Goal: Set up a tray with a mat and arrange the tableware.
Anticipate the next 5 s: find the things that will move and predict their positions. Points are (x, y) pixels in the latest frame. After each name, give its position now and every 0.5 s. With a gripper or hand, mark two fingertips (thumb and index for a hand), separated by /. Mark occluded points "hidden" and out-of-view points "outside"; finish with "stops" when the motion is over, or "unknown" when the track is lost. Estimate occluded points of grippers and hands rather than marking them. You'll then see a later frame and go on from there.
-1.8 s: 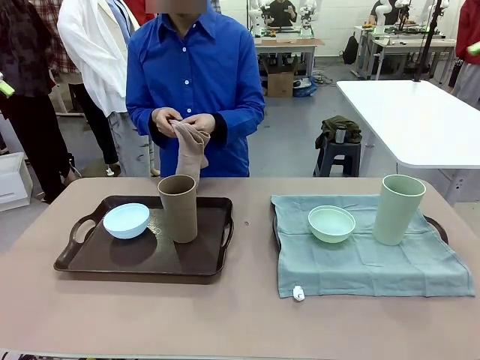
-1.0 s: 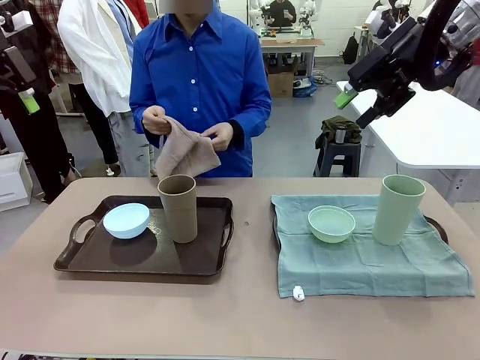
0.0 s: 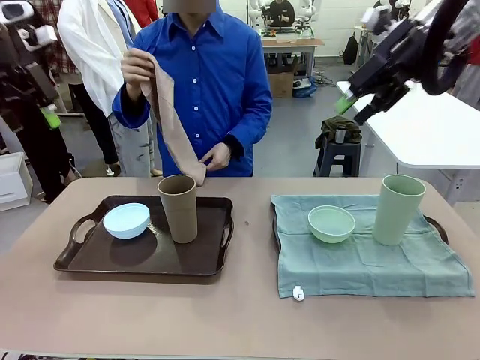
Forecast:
beige cloth mat: (171, 126) (176, 121) (183, 123) (195, 132) (200, 138) (189, 137) (179, 136) (182, 134) (182, 133) (186, 131) (204, 122)
hand on the left: (151, 58)/(155, 66) (165, 58)/(170, 67) (166, 69)/(170, 78) (174, 78)/(173, 87) (183, 81)/(177, 90) (179, 85)/(172, 92) (175, 88)/(167, 94) (178, 86)/(172, 91) (174, 88)/(170, 94) (178, 107)/(176, 115) (175, 117)/(178, 124)
hand on the right: (200, 161)/(204, 169) (191, 112)/(190, 123) (194, 82)/(188, 91) (191, 90)/(186, 96) (184, 102)/(182, 109) (182, 97)/(181, 104) (181, 92)/(181, 98) (185, 87)/(182, 93) (188, 87)/(183, 93) (194, 79)/(191, 85) (223, 79)/(224, 85)
robot's left gripper: (58, 130)/(22, 133) (92, 156)/(59, 155) (118, 168)/(87, 167) (118, 168)/(87, 167) (110, 177)/(79, 176) (103, 187)/(71, 186) (106, 197)/(75, 197) (116, 206)/(86, 204) (117, 214)/(88, 211) (113, 217)/(84, 214) (113, 217)/(85, 215)
robot's right gripper: (353, 124)/(334, 116) (280, 149)/(271, 161) (237, 164)/(234, 173) (236, 163)/(233, 172) (226, 171)/(231, 189) (216, 181)/(217, 199) (204, 191)/(205, 209) (201, 198)/(199, 215) (190, 204)/(187, 220) (182, 206)/(180, 221) (182, 206)/(180, 221)

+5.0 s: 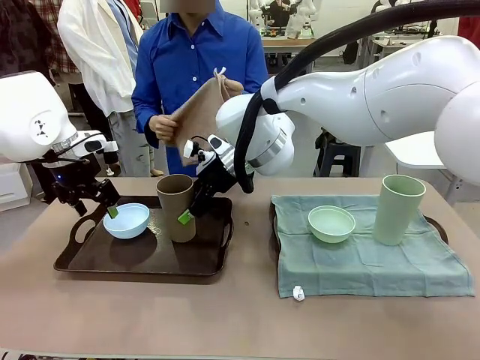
light blue bowl: (126, 220) (126, 220) (126, 220) (125, 220) (124, 220) (121, 220) (104, 186) (91, 155) (91, 151) stops
tall brown cup: (178, 207) (178, 207) (176, 205) (175, 205) (175, 205) (173, 200) (170, 167) (168, 144) (165, 139) stops
beige cloth mat: (204, 122) (192, 128) (189, 137) (188, 141) (189, 141) (189, 145) (189, 146) (181, 133) (168, 143) (153, 188) (150, 214)
hand on the left: (175, 117)/(178, 124) (153, 107)/(158, 115) (148, 110)/(151, 120) (146, 110)/(148, 120) (145, 108)/(148, 117) (147, 110)/(151, 121) (134, 110)/(138, 123) (112, 87)/(114, 97) (84, 105)/(89, 117) (69, 164)/(74, 177) (77, 179)/(77, 192)
hand on the right: (223, 79)/(224, 85) (217, 92)/(210, 97) (212, 102)/(206, 105) (214, 105)/(209, 108) (219, 104)/(215, 107) (226, 105)/(223, 111) (240, 109)/(238, 117) (245, 90)/(242, 100) (238, 102)/(234, 111) (231, 166)/(225, 176) (229, 180)/(230, 191)
robot's left gripper: (113, 217)/(85, 215) (120, 211)/(91, 211) (122, 218)/(100, 218) (119, 220)/(106, 220) (111, 224)/(107, 224) (105, 222)/(104, 222) (89, 191)/(87, 191) (72, 155)/(70, 155) stops
robot's right gripper: (182, 206)/(180, 221) (181, 208)/(180, 224) (176, 213)/(175, 220) (177, 211)/(177, 220) (179, 207)/(178, 221) (177, 204)/(176, 218) (173, 171)/(172, 188) (174, 147)/(172, 170) stops

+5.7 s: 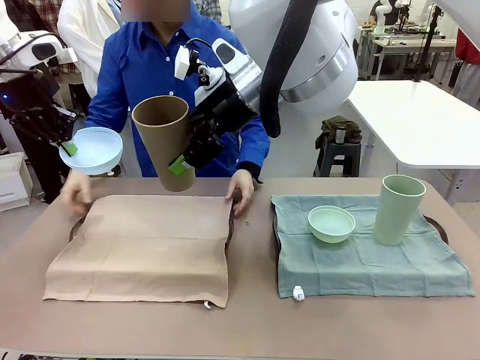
light blue bowl: (91, 151) (91, 151) (91, 151) (100, 176) (111, 203) (114, 208) (117, 218) (122, 226) (125, 228) stops
tall brown cup: (166, 140) (166, 140) (166, 140) (178, 160) (189, 184) (191, 193) (193, 200) (193, 208) stops
hand on the left: (89, 201)/(81, 214) (110, 182)/(101, 190) (132, 163)/(121, 166) (152, 172)/(147, 179) (147, 174)/(143, 180) (144, 175)/(140, 181) (154, 176)/(149, 181) (166, 175)/(161, 181) stops
hand on the right: (227, 199)/(236, 213) (233, 183)/(237, 194) (239, 168)/(238, 175) (250, 174)/(252, 180) (246, 175)/(248, 181) (244, 175)/(245, 182) (251, 176)/(253, 182) (259, 177)/(261, 183) stops
robot's left gripper: (72, 153)/(70, 153) (72, 153)/(70, 153) (72, 153)/(70, 153) (85, 184)/(83, 184) (94, 211)/(92, 211) (97, 213)/(96, 213) (99, 222)/(98, 222) (106, 231)/(105, 232) (121, 228)/(96, 230) (119, 230)/(100, 232) (112, 221)/(81, 223)
robot's right gripper: (174, 146)/(172, 169) (174, 146)/(172, 169) (174, 146)/(172, 169) (183, 165)/(184, 188) (191, 190)/(191, 209) (192, 196)/(192, 214) (194, 203)/(193, 221) (195, 211)/(194, 227) (195, 211)/(194, 228) (200, 212)/(198, 230) (221, 211)/(217, 228)

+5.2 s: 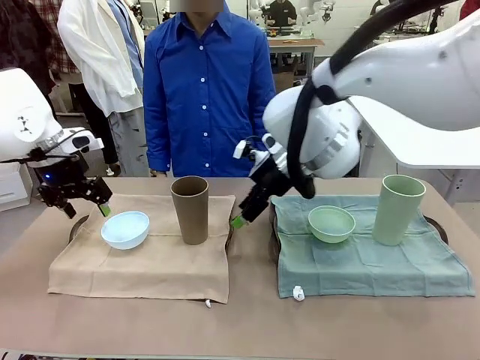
robot's left gripper: (105, 214)/(73, 216) (93, 190)/(60, 186) (99, 174)/(66, 167) (79, 161)/(42, 155) (84, 164)/(48, 158) (84, 164)/(48, 159) (89, 148)/(53, 149) (64, 134)/(34, 151) (40, 121)/(14, 144) (44, 119)/(20, 146) (16, 113)/(2, 150)
robot's right gripper: (245, 210)/(237, 225) (296, 189)/(272, 196) (306, 185)/(268, 186) (295, 180)/(253, 184) (298, 178)/(256, 181) (298, 178)/(256, 181) (356, 156)/(313, 152) (434, 119)/(397, 94) (467, 119)/(444, 80) (478, 131)/(459, 86) outside

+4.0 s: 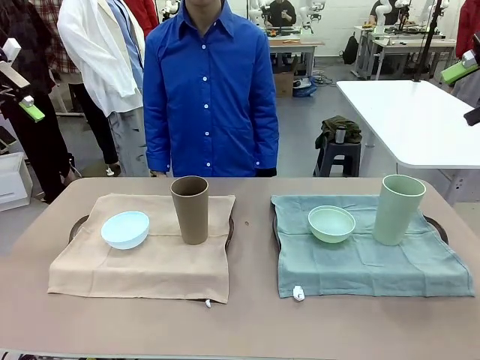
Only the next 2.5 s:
robot's left gripper: (40, 121)/(14, 144) (44, 119)/(20, 146) (16, 113)/(2, 150) outside outside outside
robot's right gripper: (467, 119)/(444, 80) (478, 131)/(459, 86) outside outside outside outside

